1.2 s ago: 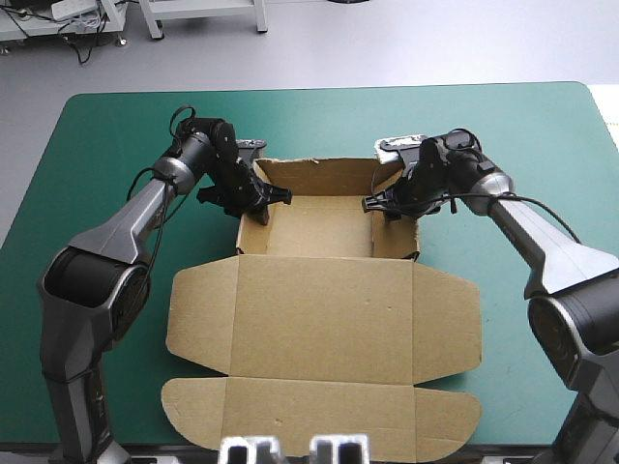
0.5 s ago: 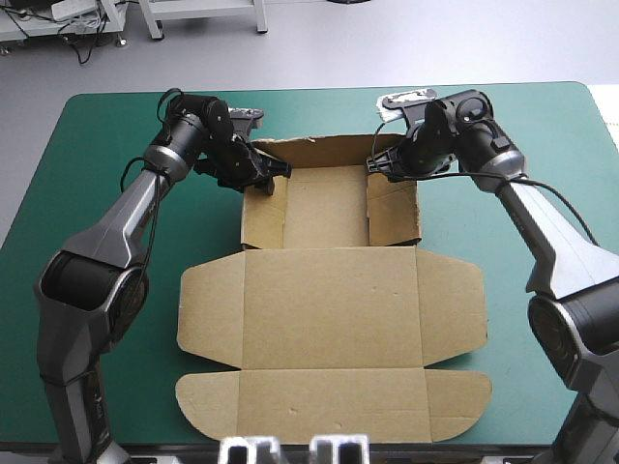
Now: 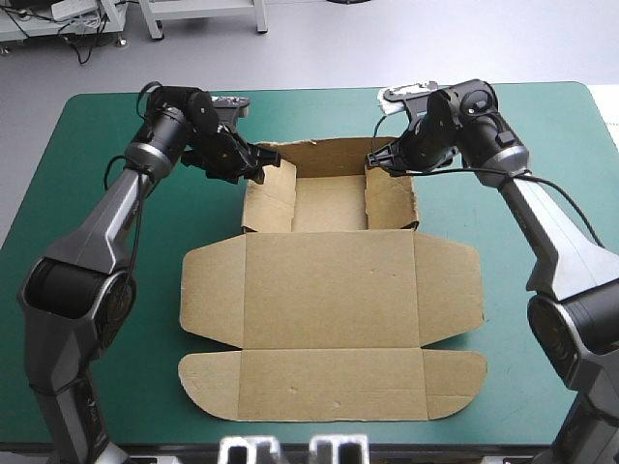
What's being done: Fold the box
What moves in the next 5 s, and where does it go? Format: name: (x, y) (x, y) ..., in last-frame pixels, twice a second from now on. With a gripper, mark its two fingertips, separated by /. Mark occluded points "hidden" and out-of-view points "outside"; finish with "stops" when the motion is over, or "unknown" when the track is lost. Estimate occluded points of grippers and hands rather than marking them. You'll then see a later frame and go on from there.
brown cardboard box: (332, 280) (332, 280) (332, 280) (346, 277) (431, 253) (514, 256) (512, 270) stops
left gripper: (261, 183)/(235, 182) (216, 136)/(192, 134) (173, 208)/(160, 181) (165, 319)/(149, 283) (159, 322)/(141, 285) (159, 321)/(141, 285) (157, 318)/(137, 284) (153, 323)/(130, 284) (157, 347)/(135, 302) (170, 384)/(151, 340) (171, 394)/(153, 349)
right gripper: (392, 176)/(418, 173) (401, 141)/(430, 138) (401, 167)/(428, 163) (407, 184)/(423, 182) (488, 147)/(497, 145) (613, 177)/(617, 178) (613, 197)/(617, 199) (617, 160)/(617, 163) (605, 165)/(617, 167) (561, 289)/(597, 279) (525, 360)/(561, 338)

